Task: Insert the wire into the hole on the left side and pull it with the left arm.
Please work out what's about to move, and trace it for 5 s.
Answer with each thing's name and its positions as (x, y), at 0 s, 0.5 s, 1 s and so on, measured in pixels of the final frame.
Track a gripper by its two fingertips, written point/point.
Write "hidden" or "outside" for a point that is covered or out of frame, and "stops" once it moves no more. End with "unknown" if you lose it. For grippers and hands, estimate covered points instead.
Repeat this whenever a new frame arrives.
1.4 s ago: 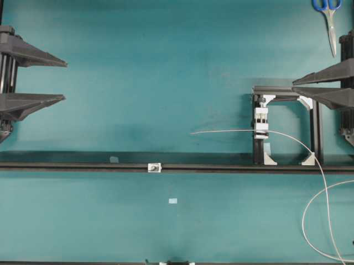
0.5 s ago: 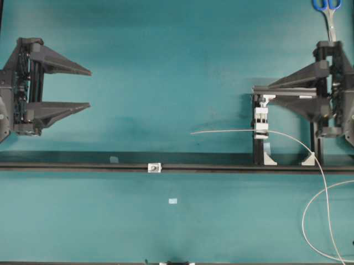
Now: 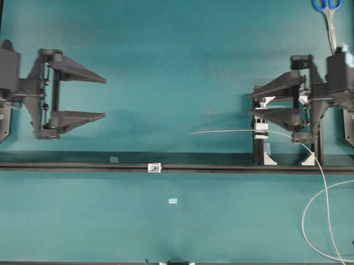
thin white wire: (314, 156) (314, 156) (314, 156) (314, 156) (314, 156) (314, 156) (314, 156) (314, 156) (313, 155) (311, 154) (303, 156)
robot's left gripper: (107, 81)/(105, 118) (119, 84)/(118, 120) (121, 86)/(120, 121) (122, 87)/(122, 122) (125, 87)/(126, 122) (126, 87)/(126, 121) (126, 87)/(127, 121) (126, 87)/(127, 121) (126, 87)/(127, 121) (127, 87)/(127, 121) (130, 86)/(131, 120)
robot's right gripper: (255, 113)/(255, 93) (237, 128)/(238, 98) (232, 131)/(234, 103) (225, 140)/(227, 113) (218, 142)/(221, 116) (219, 139)/(223, 113) (218, 133)/(222, 114) (220, 124)/(220, 122) (220, 124)/(220, 124) (222, 116)/(222, 116) (232, 108)/(232, 108)

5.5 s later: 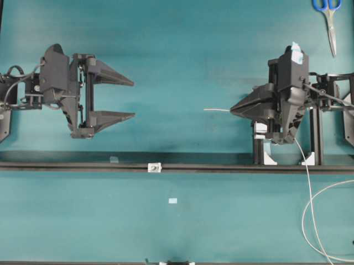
thin white wire: (303, 156) (305, 165) (300, 170) (295, 176) (291, 177) (289, 182) (289, 185) (289, 186) (289, 187) (287, 186) (284, 186)
robot's left gripper: (134, 84)/(135, 118) (124, 88)/(125, 121) (127, 100)/(126, 132) (128, 110)/(126, 142) (135, 121)/(133, 149) (134, 133)/(129, 161) stops
robot's right gripper: (239, 107)/(239, 107) (240, 123)/(240, 123) (232, 136)/(232, 136) (221, 148)/(221, 148) (218, 155)/(218, 155) (211, 161)/(211, 161) (207, 167)/(207, 167) stops

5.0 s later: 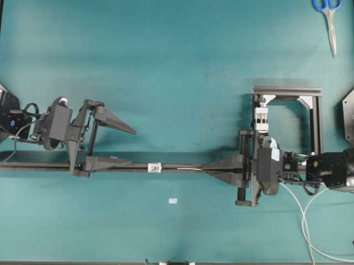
thin white wire: (284, 185) (280, 187) (276, 188) (265, 190) (262, 190) (257, 190) (250, 191) (243, 191) (242, 191) (239, 190) (238, 189)
robot's left gripper: (135, 134)/(130, 162) (135, 134)/(130, 162) (135, 134)/(130, 162) (136, 134)/(130, 162) (136, 134)/(130, 163) (136, 134)/(130, 163) (135, 134)/(130, 163) (137, 138)/(131, 166) (137, 143)/(132, 170) (143, 146)/(138, 173) (143, 147)/(139, 173)
robot's right gripper: (208, 167)/(208, 167) (205, 166)/(205, 165) (202, 164)/(202, 164) (194, 164)/(194, 164) (192, 165)/(192, 165) (189, 165)/(189, 165) (184, 165)/(184, 165) (176, 165)/(176, 165) (175, 165)/(175, 165) (173, 165)/(173, 165) (170, 165)/(170, 165)

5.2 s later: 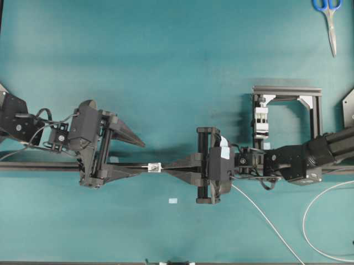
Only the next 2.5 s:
thin white wire: (238, 189) (238, 189) (238, 189) (238, 189) (237, 189) (230, 194)
robot's left gripper: (144, 148)/(140, 174) (145, 152)/(142, 172) (145, 162)/(145, 166) (145, 164)/(145, 164) (145, 165)/(145, 165) (140, 163)/(140, 163)
robot's right gripper: (170, 165)/(170, 165) (170, 165)/(170, 165) (170, 165)/(170, 165) (170, 165)/(170, 165) (170, 171)/(171, 160) (173, 178)/(176, 146)

